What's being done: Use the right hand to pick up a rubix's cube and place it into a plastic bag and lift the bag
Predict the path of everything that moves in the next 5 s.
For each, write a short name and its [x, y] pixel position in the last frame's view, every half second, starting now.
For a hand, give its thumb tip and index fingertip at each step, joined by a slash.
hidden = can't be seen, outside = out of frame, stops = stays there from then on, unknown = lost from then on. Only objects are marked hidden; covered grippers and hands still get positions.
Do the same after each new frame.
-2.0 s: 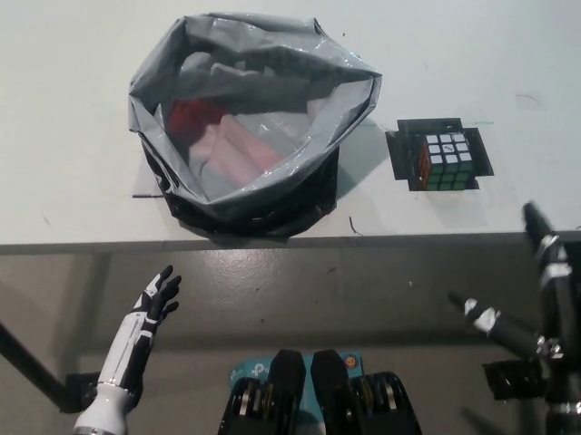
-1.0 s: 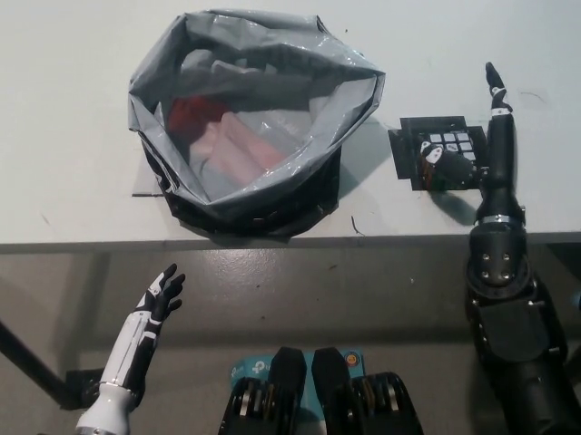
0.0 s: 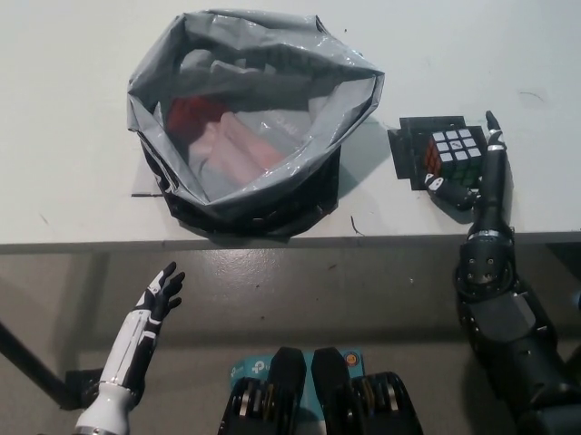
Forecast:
Rubik's cube: [453, 159] [453, 159] [456, 155] [452, 146] [455, 142] [462, 107] [470, 59] [452, 12] [372, 1] [292, 43] [263, 97]
left hand: [163, 293]/[174, 263] [163, 288]/[174, 257] [161, 284]/[174, 254] [156, 277]/[168, 246] [153, 273]/[166, 241] [150, 272]/[162, 241] [146, 280]/[159, 248] [145, 288]/[157, 257] stops
right hand: [427, 178]/[489, 112] [426, 172]/[490, 115] [429, 156]/[489, 110] [450, 128]/[470, 116] [468, 117]/[487, 113] [488, 87]/[500, 88] [505, 45]/[511, 59] [498, 7]/[501, 18] [416, 0]/[421, 2] [321, 16]/[331, 34] [277, 71]/[300, 63]

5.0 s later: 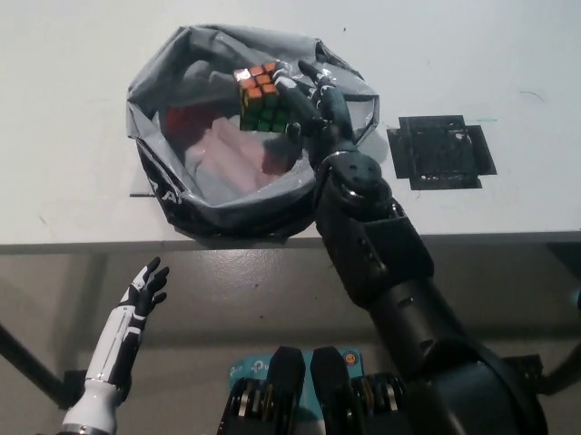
Rubik's cube: [263, 97] [203, 130] [197, 130] [196, 130] [196, 130] [196, 130] [196, 130] [196, 130] [202, 130] [217, 128] [230, 127]
grey and black plastic bag: [249, 130] [244, 123] [245, 123] [245, 123] [245, 123] [245, 123] [246, 124] [247, 125] [250, 119] [259, 109] [277, 108]
right hand: [277, 71]/[300, 63] [224, 86]/[258, 33] [180, 16]/[255, 5] [251, 28]/[306, 0] [328, 79]/[344, 0] [335, 94]/[353, 20] [326, 104]/[343, 36] [326, 97]/[339, 43] [341, 59]/[348, 23] [355, 28]/[375, 7] [382, 26]/[392, 5]

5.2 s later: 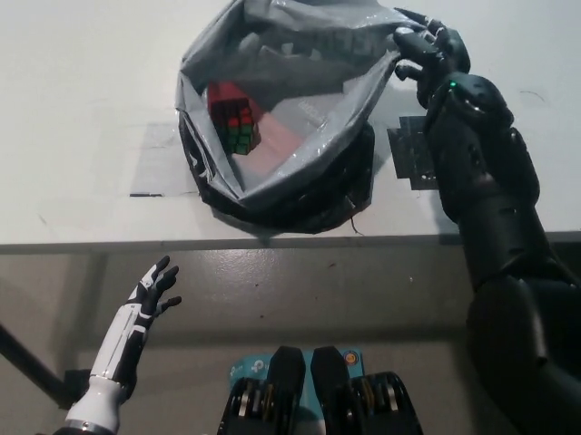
Rubik's cube: [234, 126] [259, 112] hidden hidden hidden hidden hidden hidden hidden hidden hidden
grey and black plastic bag: [286, 111] [296, 74] [342, 28] [294, 4] [249, 31] [236, 74] [244, 106] [231, 103] [220, 111] [219, 113] [225, 106]
left hand: [153, 288]/[168, 257] [153, 288]/[168, 257] [153, 288]/[168, 257] [153, 286]/[168, 255] [155, 282]/[170, 251] [157, 279]/[172, 247] [159, 276]/[174, 244] [159, 277]/[175, 246] [160, 271]/[173, 243] [162, 255]/[171, 232] [161, 238]/[171, 214]
right hand: [396, 33]/[396, 9] [385, 0]/[396, 0] outside outside outside outside outside outside outside outside [437, 173]/[516, 78]

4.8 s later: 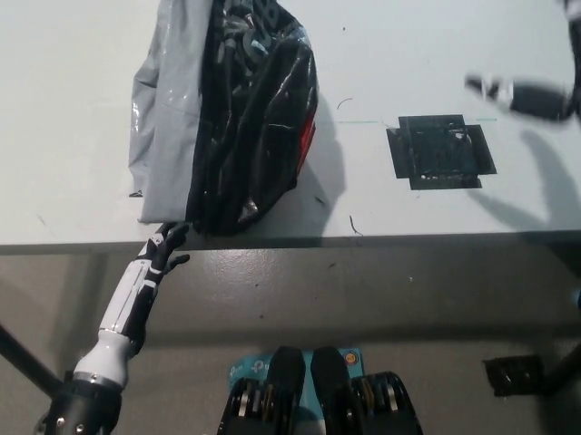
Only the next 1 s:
left hand: [163, 246]/[172, 222] [158, 227]/[170, 201] [162, 256]/[176, 231]
right hand: [467, 82]/[560, 0] [393, 311]/[449, 194] [378, 317]/[417, 228]

